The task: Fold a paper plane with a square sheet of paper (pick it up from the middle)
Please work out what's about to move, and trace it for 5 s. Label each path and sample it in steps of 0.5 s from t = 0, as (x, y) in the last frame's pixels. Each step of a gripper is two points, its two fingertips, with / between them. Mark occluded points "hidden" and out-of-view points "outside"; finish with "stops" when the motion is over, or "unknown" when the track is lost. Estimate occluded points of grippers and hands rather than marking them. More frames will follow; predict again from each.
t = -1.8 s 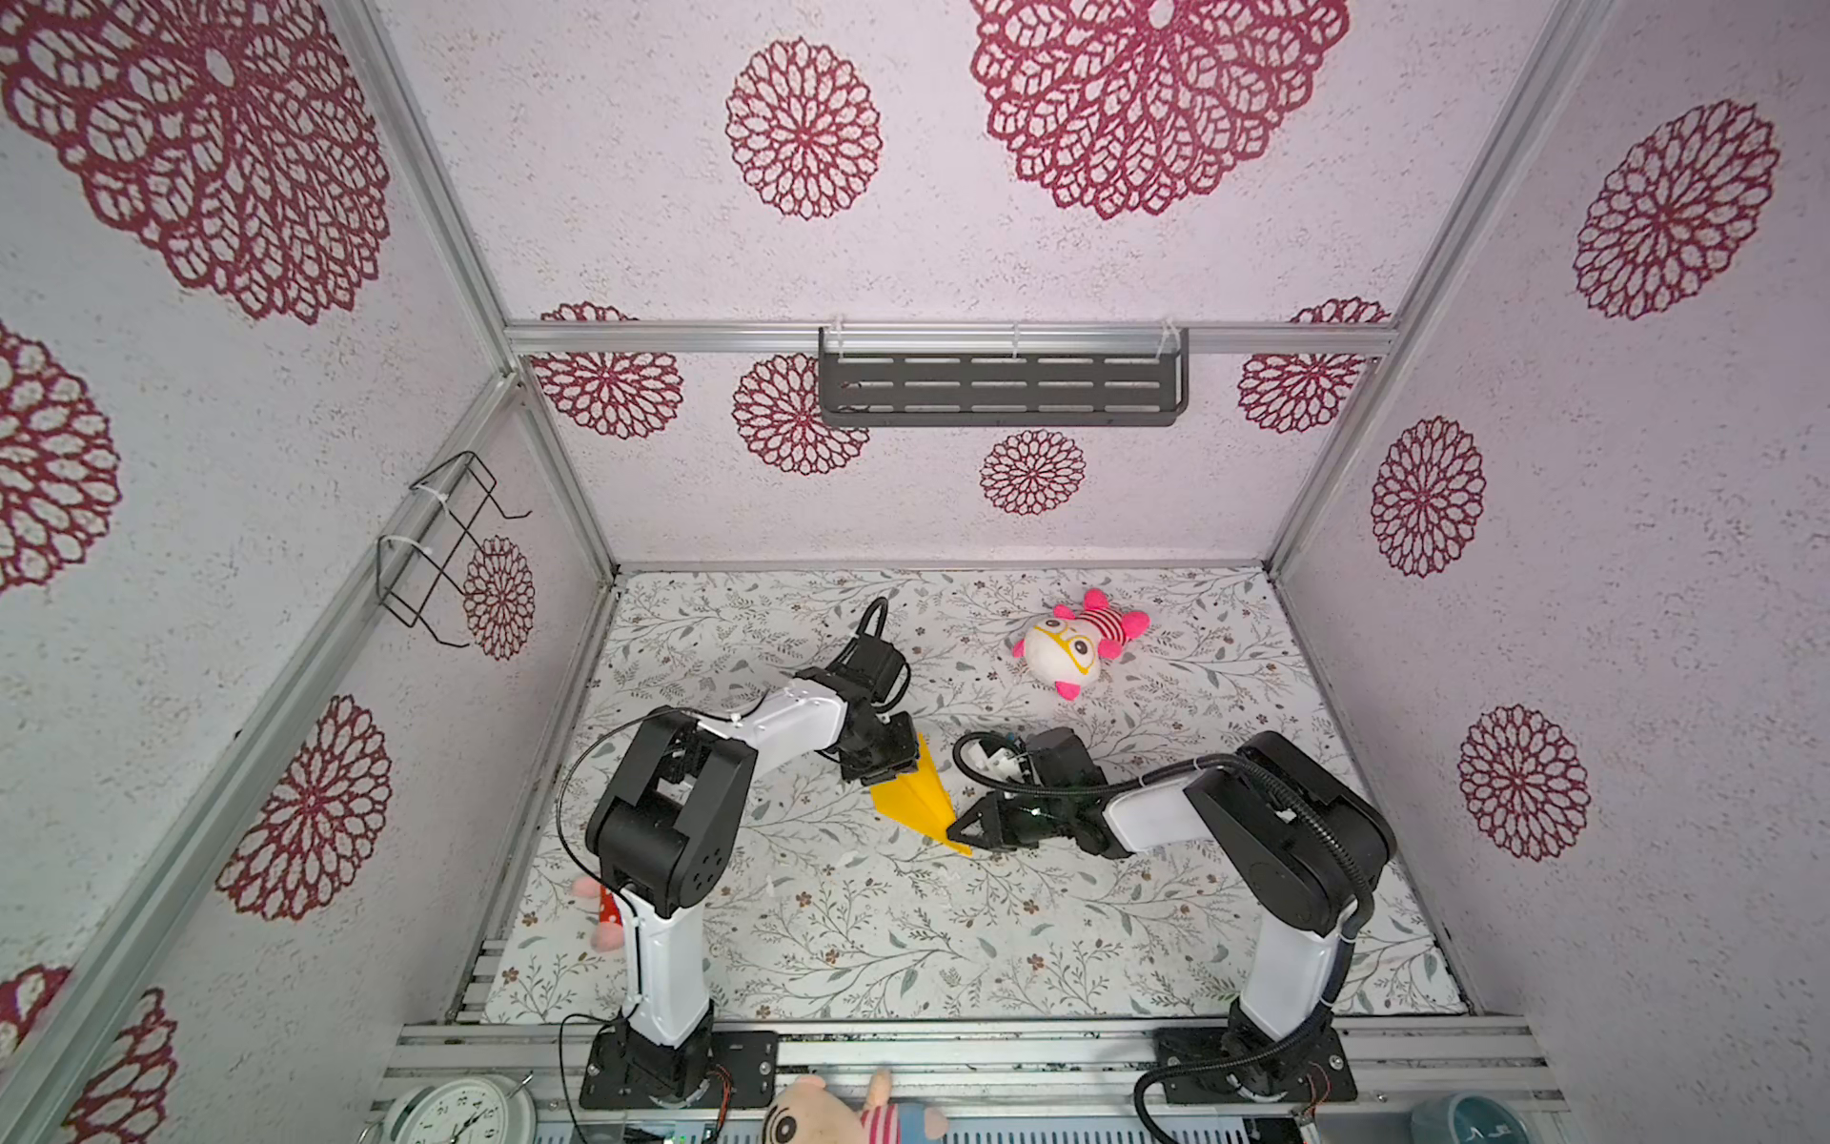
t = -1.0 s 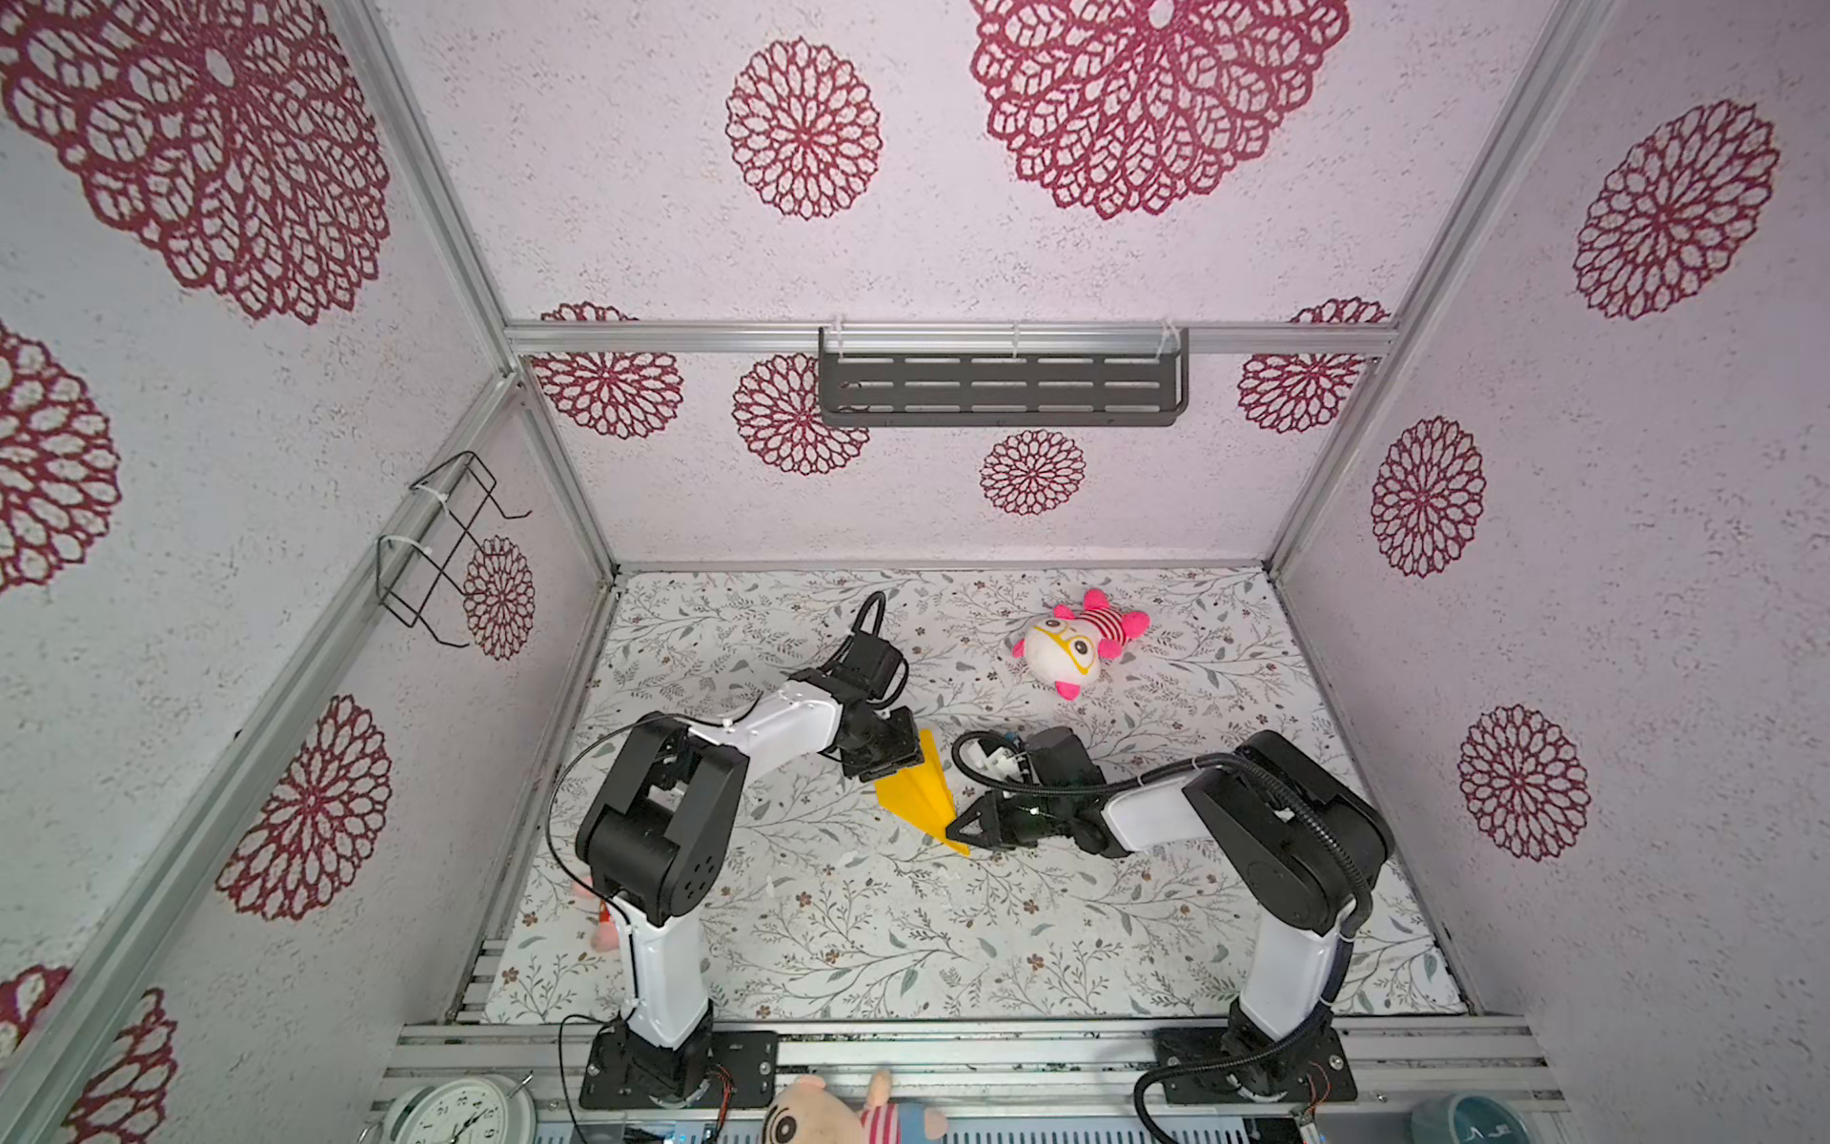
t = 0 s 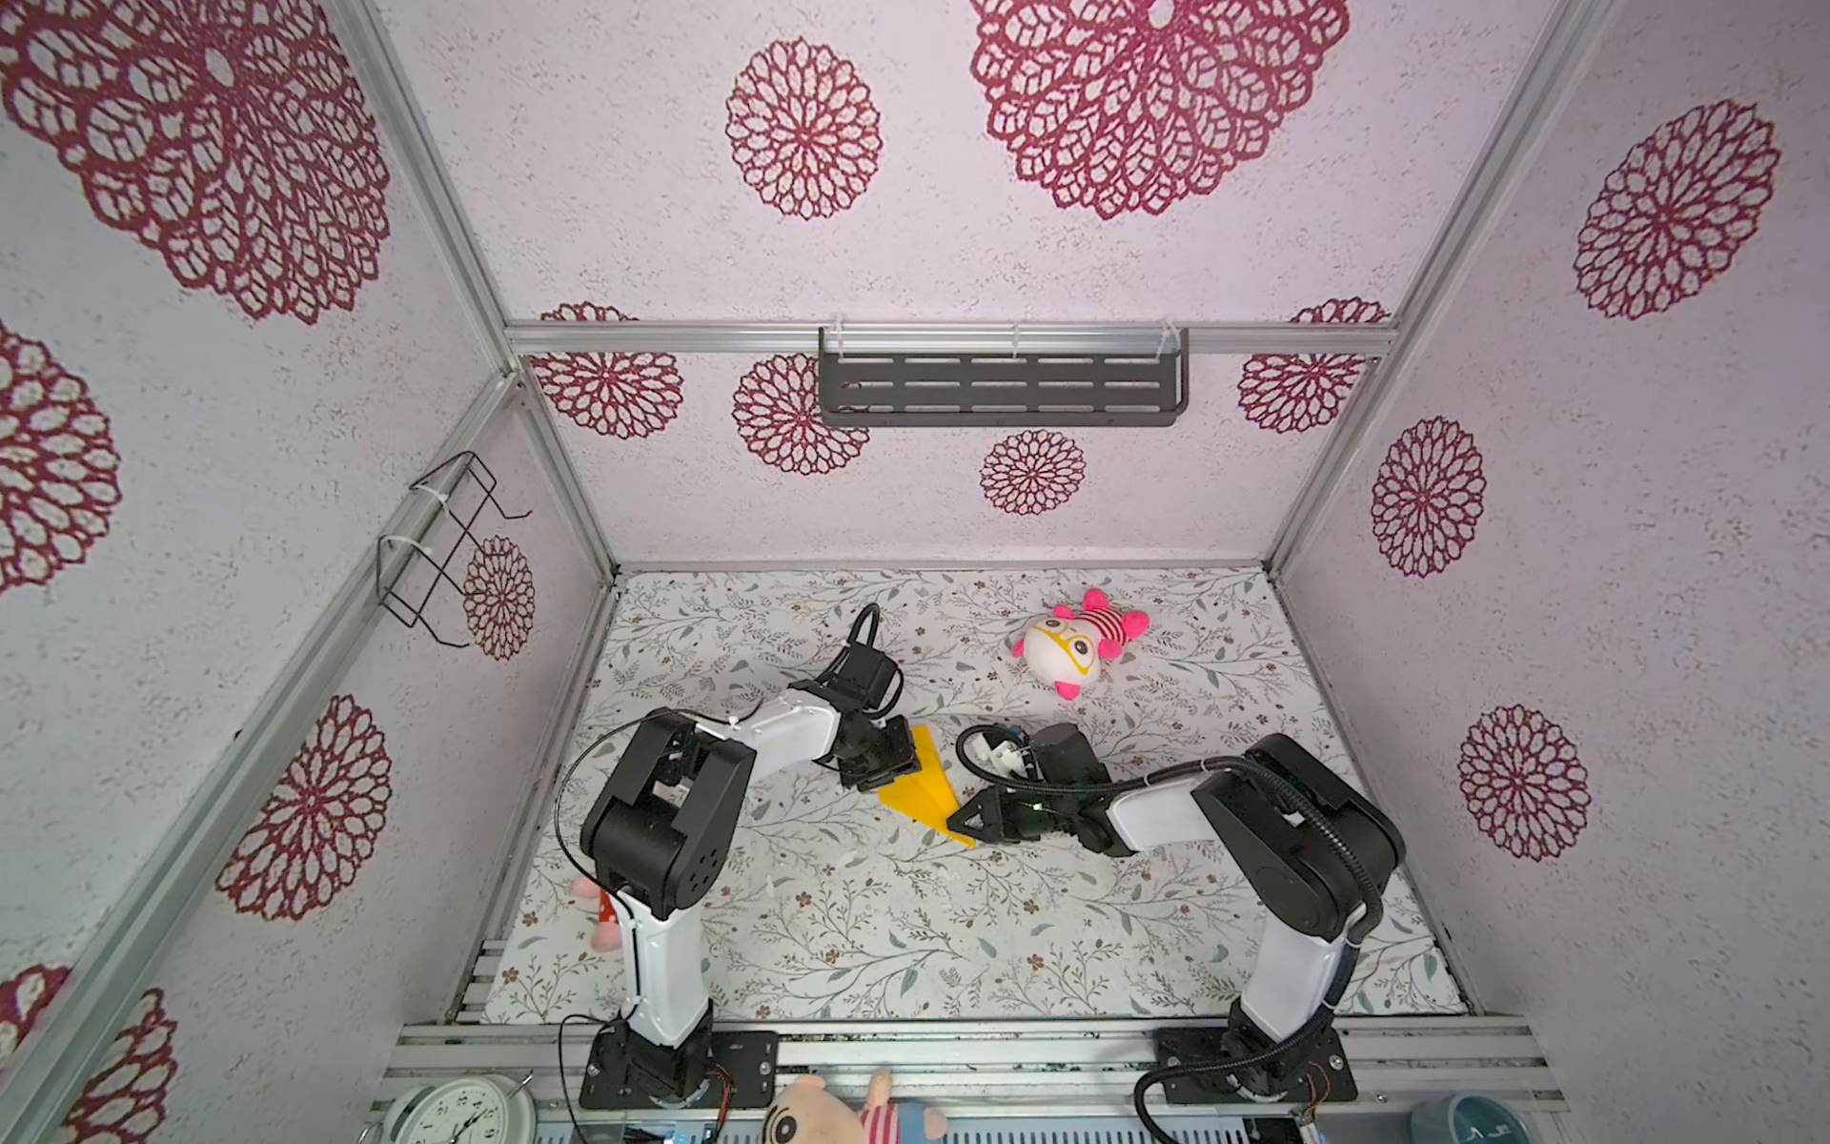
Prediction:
robot's left gripper: (894, 779)/(920, 768) (893, 779)/(924, 770) (891, 784)/(923, 777) (891, 784)/(923, 778) (895, 774)/(926, 767) (913, 733)/(924, 727) (915, 766)/(920, 764) (907, 769)/(910, 768) (894, 759)/(895, 759) (873, 742)/(874, 741) (846, 739)/(850, 738)
robot's right gripper: (949, 824)/(954, 824) (954, 787)/(963, 788) (944, 798)/(947, 798) (944, 809)/(947, 809) stops

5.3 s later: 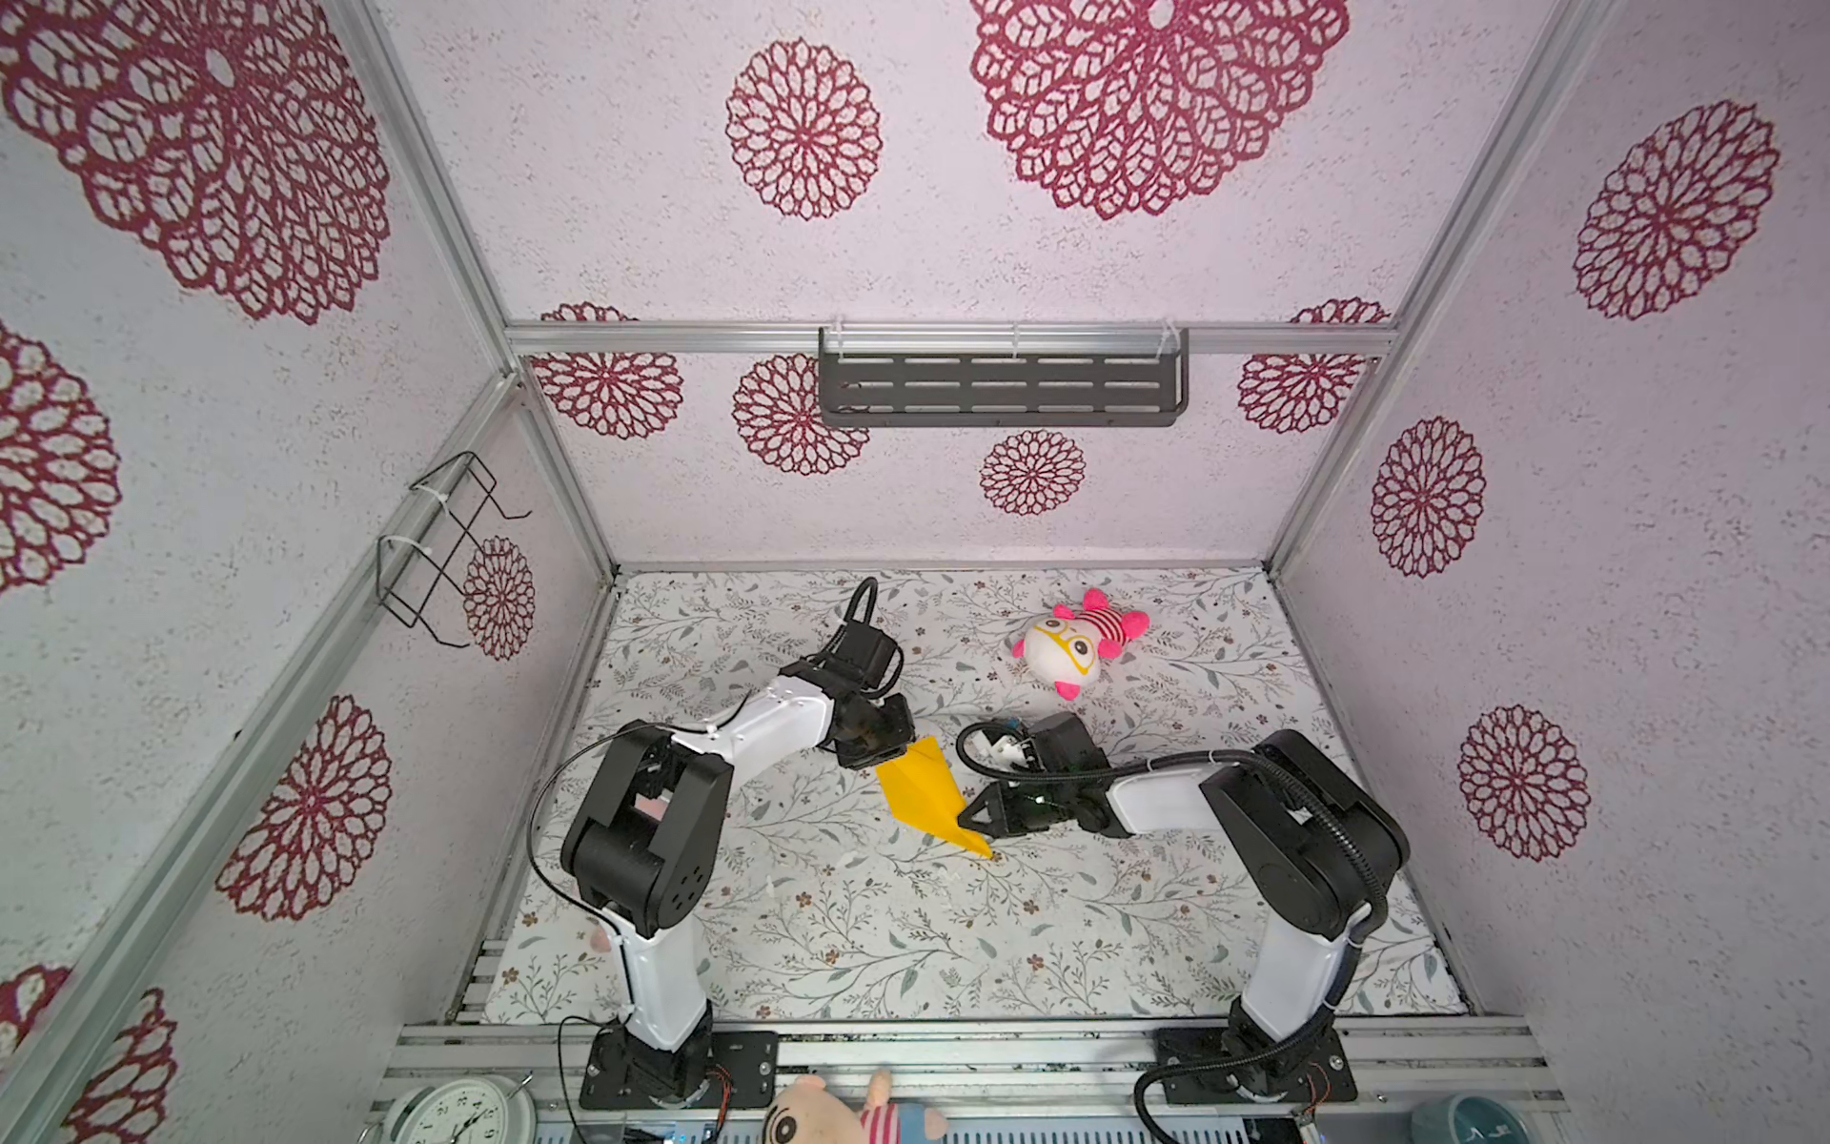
robot's left gripper: (901, 748)/(905, 747) (905, 762)/(906, 762) (903, 763)/(903, 763) (903, 763)/(903, 763) (901, 763)/(902, 763) (901, 763)/(901, 763) (901, 763)/(901, 763) (901, 763)/(901, 763) (901, 763)/(901, 763) (902, 763)/(904, 762) (938, 767)/(945, 766)
robot's right gripper: (961, 822)/(963, 822) (959, 821)/(963, 821) (952, 785)/(956, 785) (932, 788)/(934, 788) (943, 809)/(944, 810) (962, 822)/(966, 823) (970, 815)/(974, 816) (975, 825)/(980, 826) stops

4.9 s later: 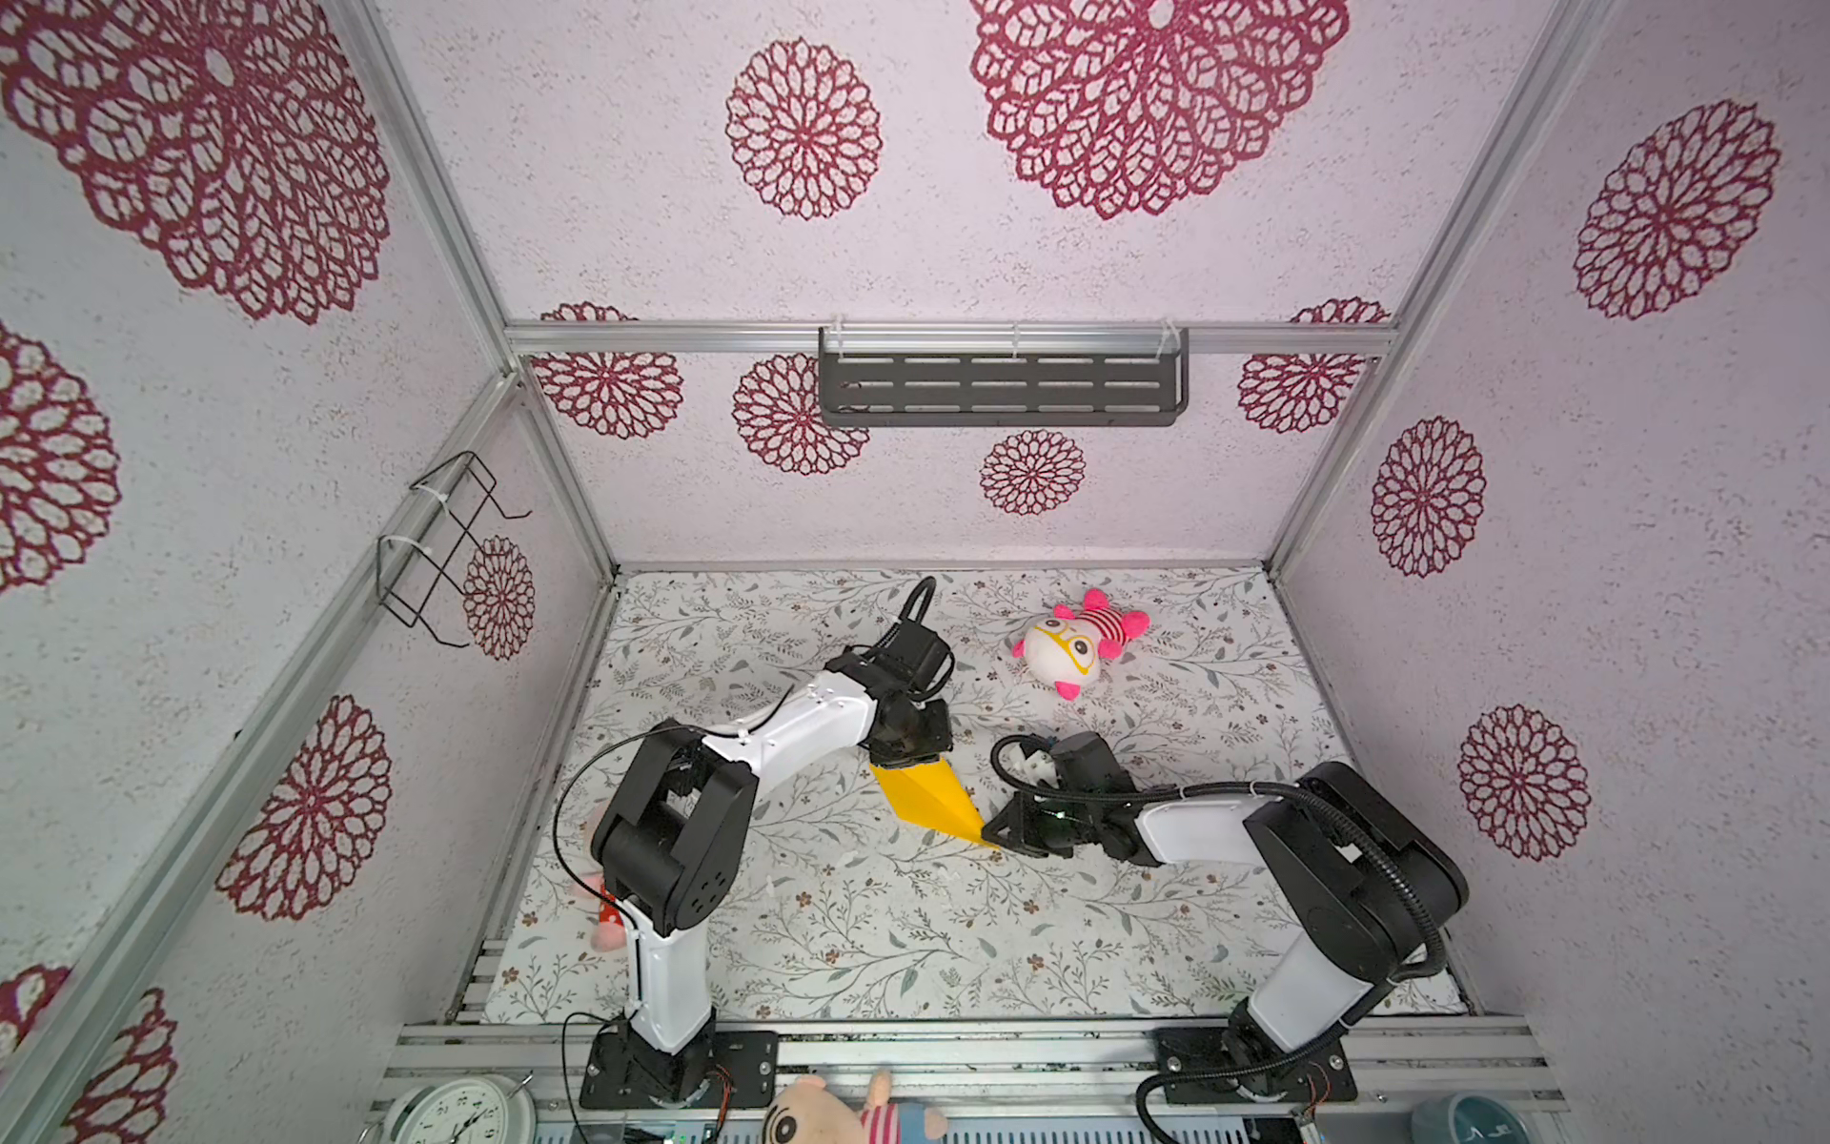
robot's left gripper: (931, 755)/(938, 753) (943, 806)/(948, 805) (942, 795)/(947, 795) (938, 793)/(941, 793) (934, 794)/(934, 794) (933, 794)/(934, 794) (933, 794)/(934, 794) (933, 793)/(934, 793) (903, 775)/(905, 775) (870, 735)/(875, 735) (832, 707)/(879, 692)
robot's right gripper: (984, 835)/(988, 837) (983, 835)/(987, 836) (983, 835)/(987, 836) (983, 834)/(986, 835) (973, 825)/(975, 826) (986, 843)/(989, 844) (986, 824)/(990, 825) (976, 823)/(980, 825) (975, 824)/(979, 825) (973, 821)/(978, 823) (959, 766)/(979, 763)

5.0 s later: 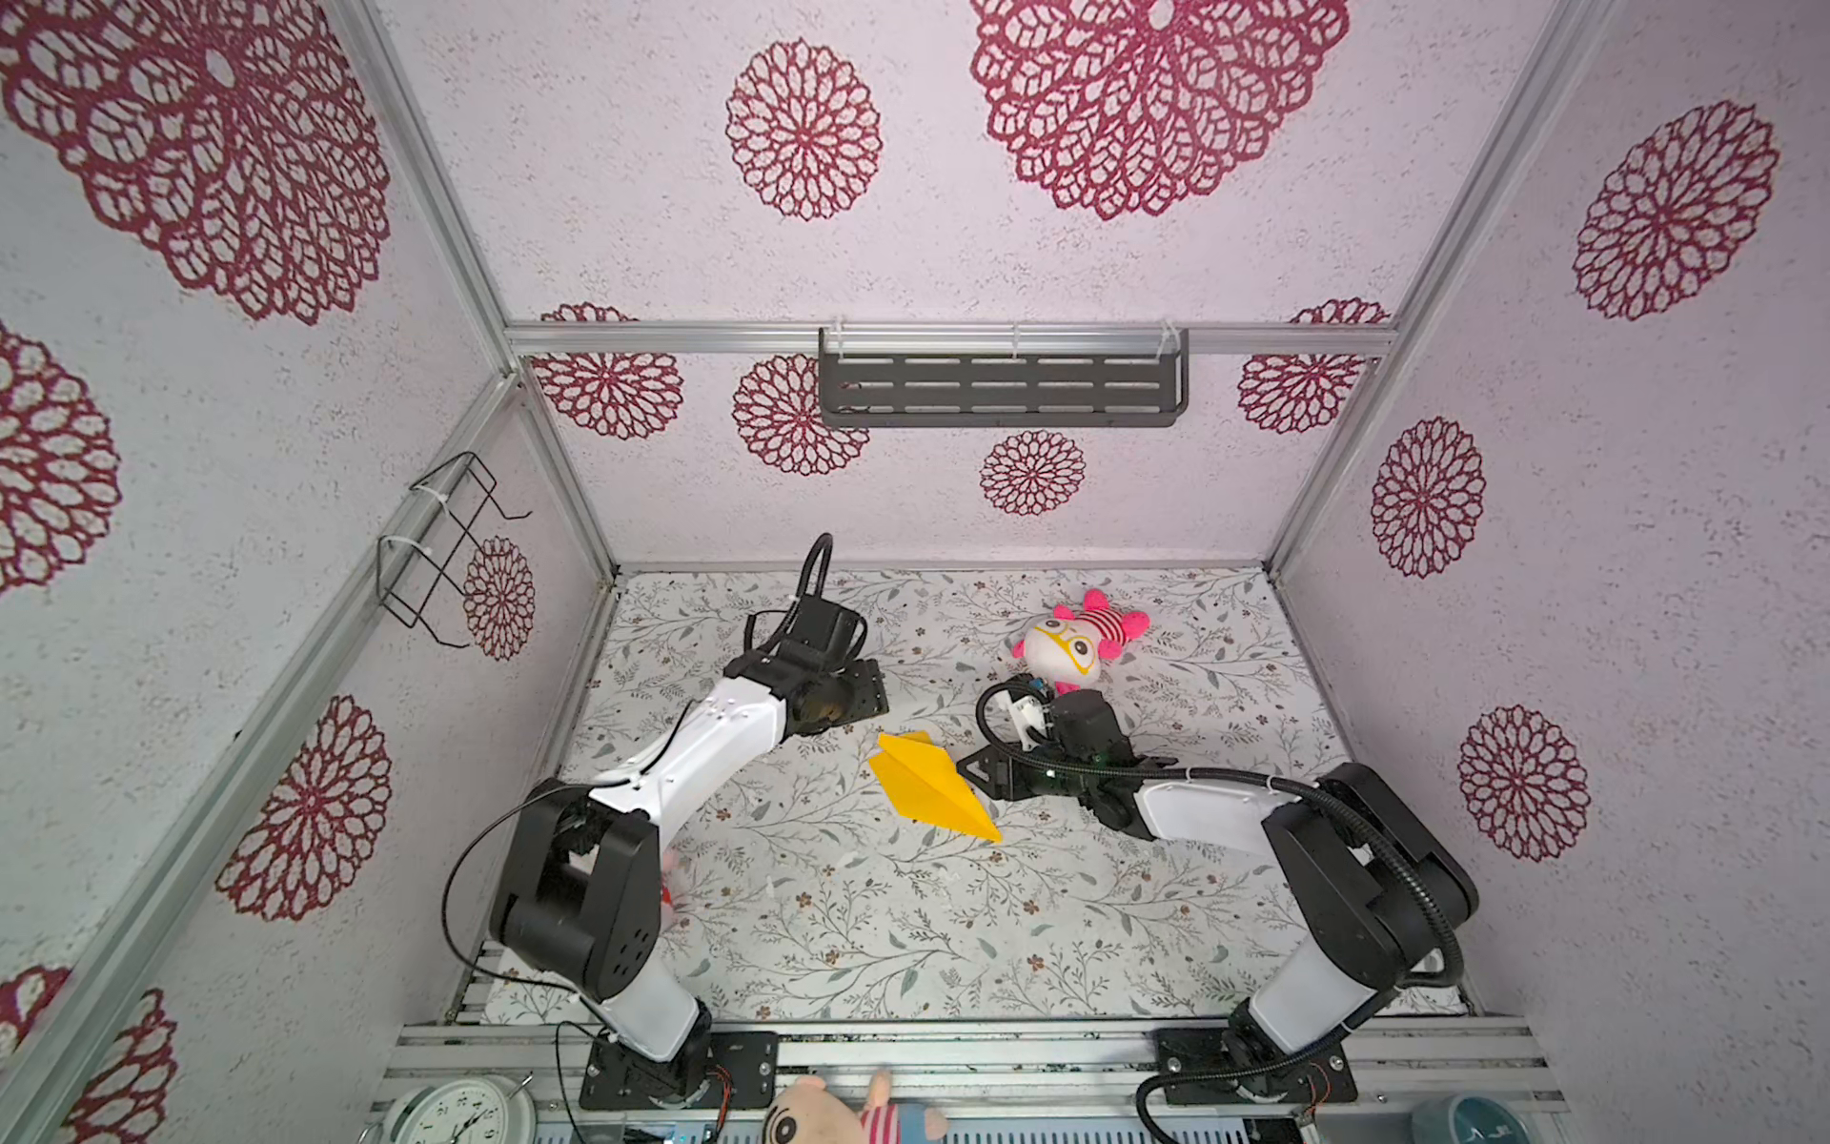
yellow folded paper: (929, 786) (929, 786) (921, 778) (917, 749) (912, 721) (905, 721) (853, 721) (783, 746) (817, 759) (859, 767) (869, 765)
robot's left gripper: (832, 707)/(879, 692) (820, 750)/(873, 718) (851, 750)/(891, 718) (896, 718)/(919, 699) (914, 701)/(923, 696) (915, 699)/(917, 698) (861, 683)/(862, 683) (779, 730)/(782, 731) (849, 755)/(858, 759) (902, 747)/(943, 750) (810, 777)/(870, 765)
robot's right gripper: (959, 766)/(979, 763) (942, 771)/(952, 768) (941, 753)/(942, 753) (936, 715)/(936, 715) (937, 709)/(937, 709) (940, 702)/(942, 703) (1010, 672)/(1037, 670) (1047, 704)/(1084, 704) (1053, 715)/(1090, 716) (1055, 717)/(1093, 720) (1037, 724)/(1072, 730)

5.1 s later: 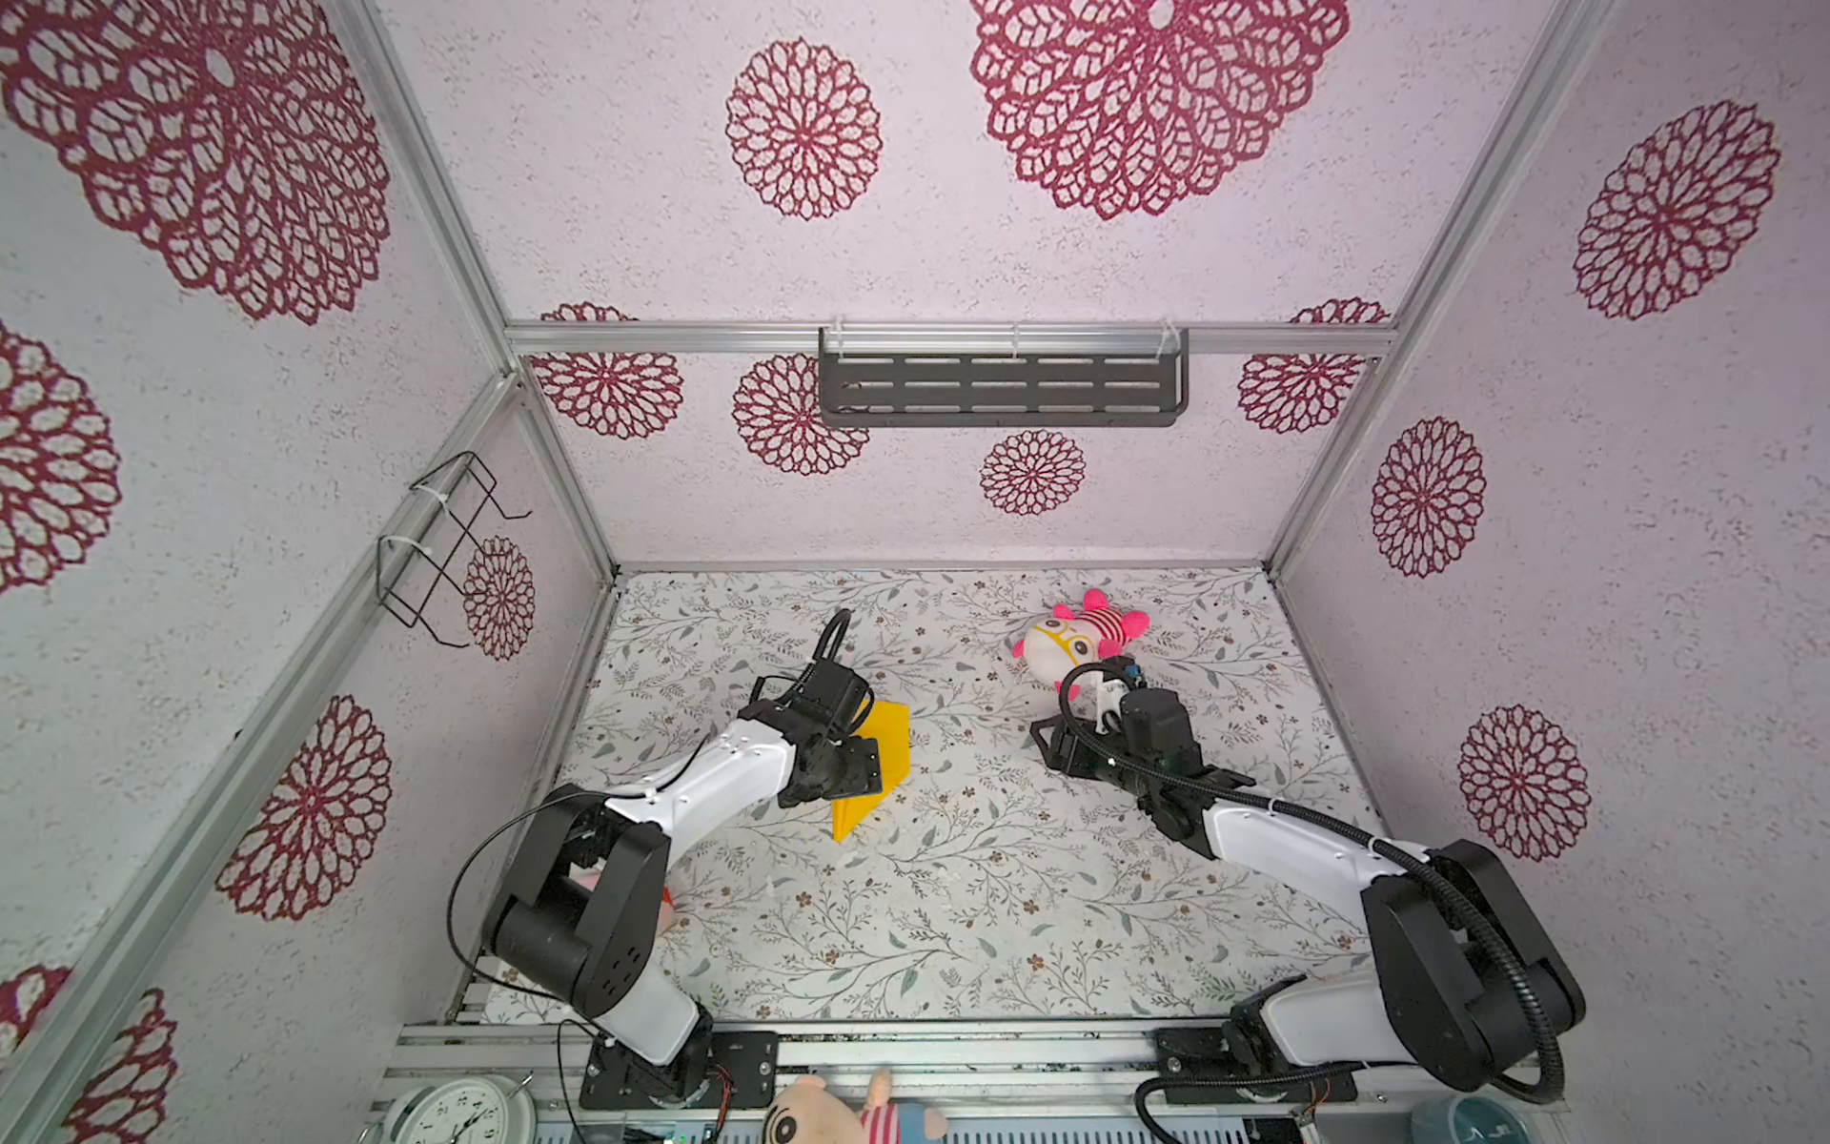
yellow folded paper: (869, 764) (864, 759) (882, 760) (904, 762) (924, 764) (928, 768) (931, 774) (934, 775) (935, 773) (936, 771) (949, 766)
robot's left gripper: (811, 787)/(870, 777) (818, 791)/(844, 787) (830, 794)/(846, 791) (887, 797)/(897, 796) (898, 799)/(909, 799) (893, 789)/(916, 789) (918, 795)/(927, 795) (906, 799)/(907, 799) (907, 799)/(908, 799) (909, 800)/(910, 800) (923, 783)/(935, 782)
robot's right gripper: (1032, 728)/(1067, 734) (1019, 723)/(1053, 728) (1014, 723)/(1048, 729) (986, 741)/(1013, 748) (928, 752)/(938, 755) (938, 769)/(948, 773) (947, 781)/(957, 787) (957, 774)/(972, 784) (973, 775)/(990, 789) (943, 775)/(953, 787) (959, 778)/(960, 779)

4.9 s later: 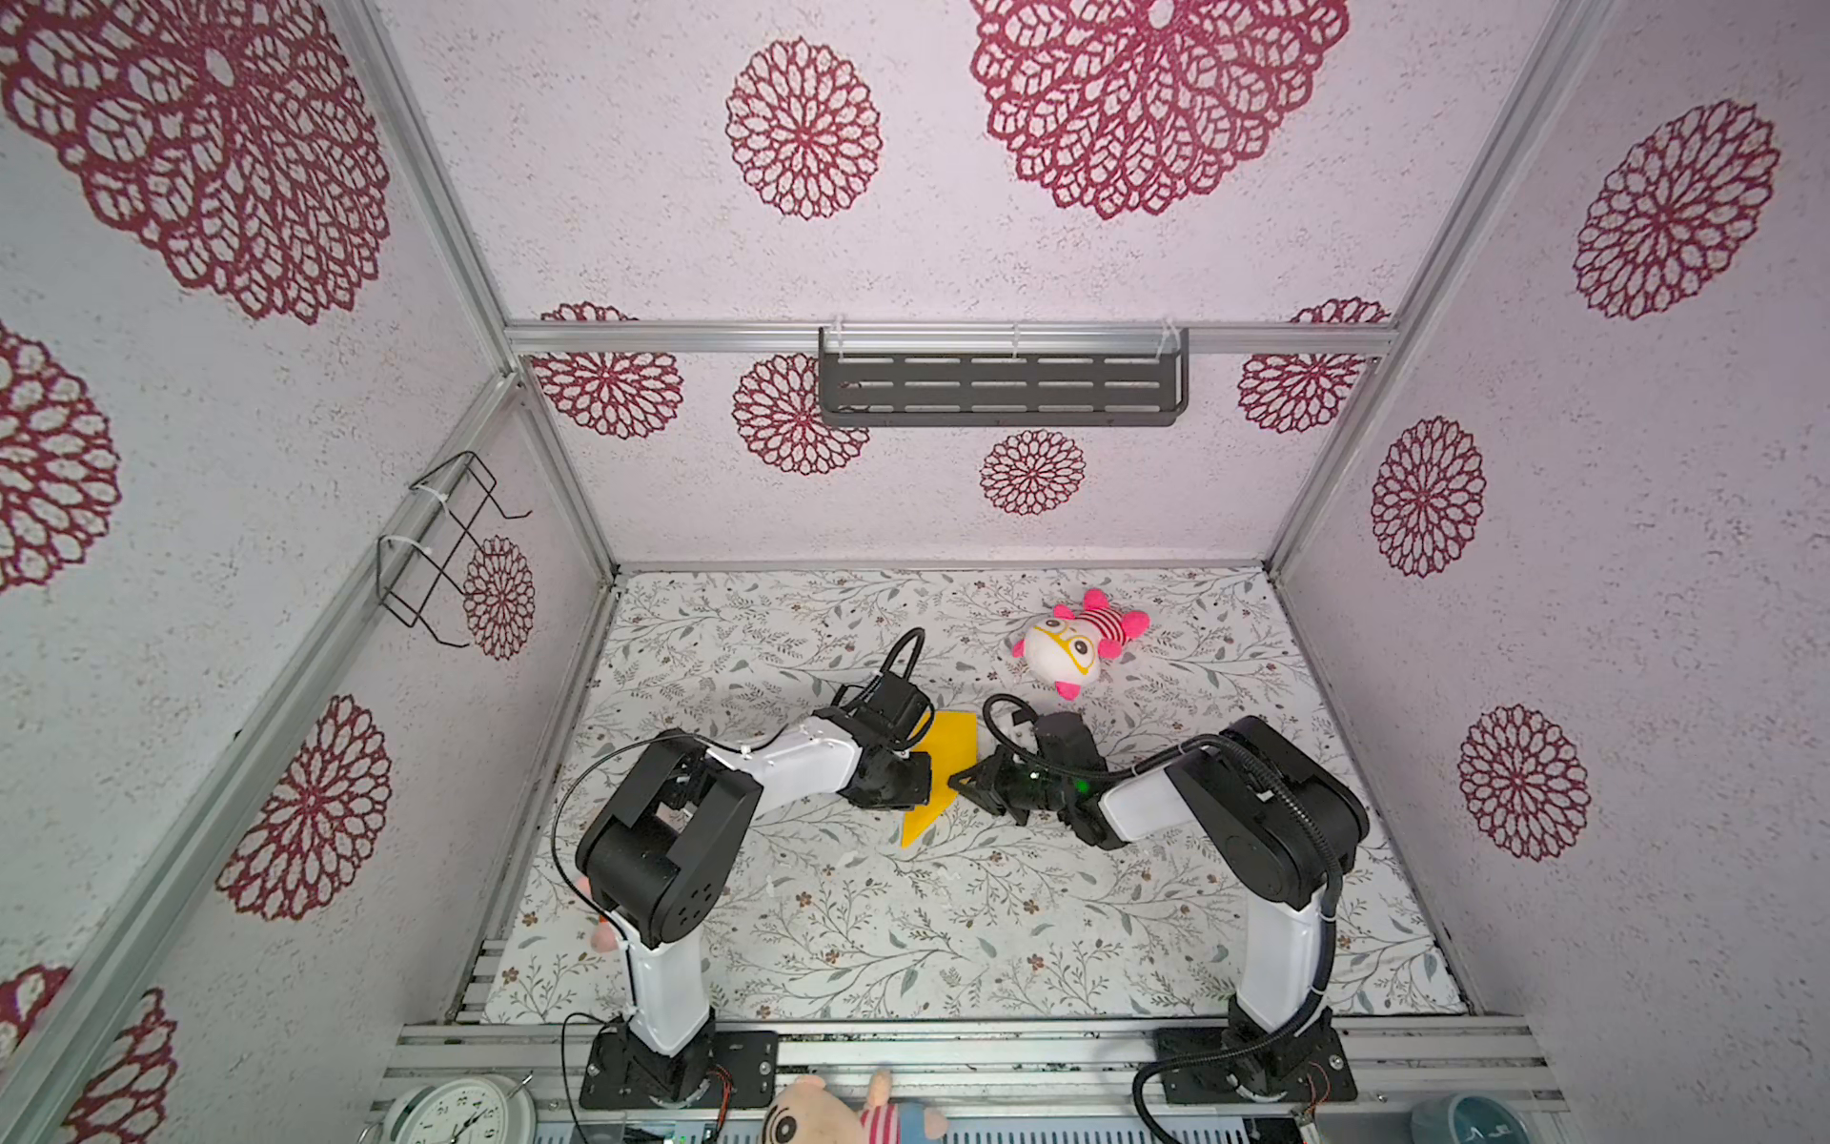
yellow folded paper: (938, 769) (981, 758) (992, 752) (1004, 746) (1004, 746) (1003, 747) (1000, 751) (997, 761) (996, 776) (998, 792) (1005, 799)
robot's left gripper: (913, 797)/(918, 797) (945, 776)/(972, 780) (972, 782)/(1002, 806) (974, 787)/(996, 811) (977, 780)/(994, 799) (972, 780)/(987, 797) (975, 786)/(979, 791) (971, 790)/(975, 793) (968, 820)/(972, 823) stops
robot's right gripper: (951, 781)/(951, 782) (993, 775)/(993, 776) (1013, 786)/(1014, 787) (1006, 765)/(1008, 767) (1000, 769)/(1004, 775) (999, 769)/(1001, 772) (997, 762)/(1007, 778) (1013, 738)/(1040, 759) (1011, 757)/(1037, 737) (1015, 783)/(1029, 753) (1012, 789)/(1015, 776)

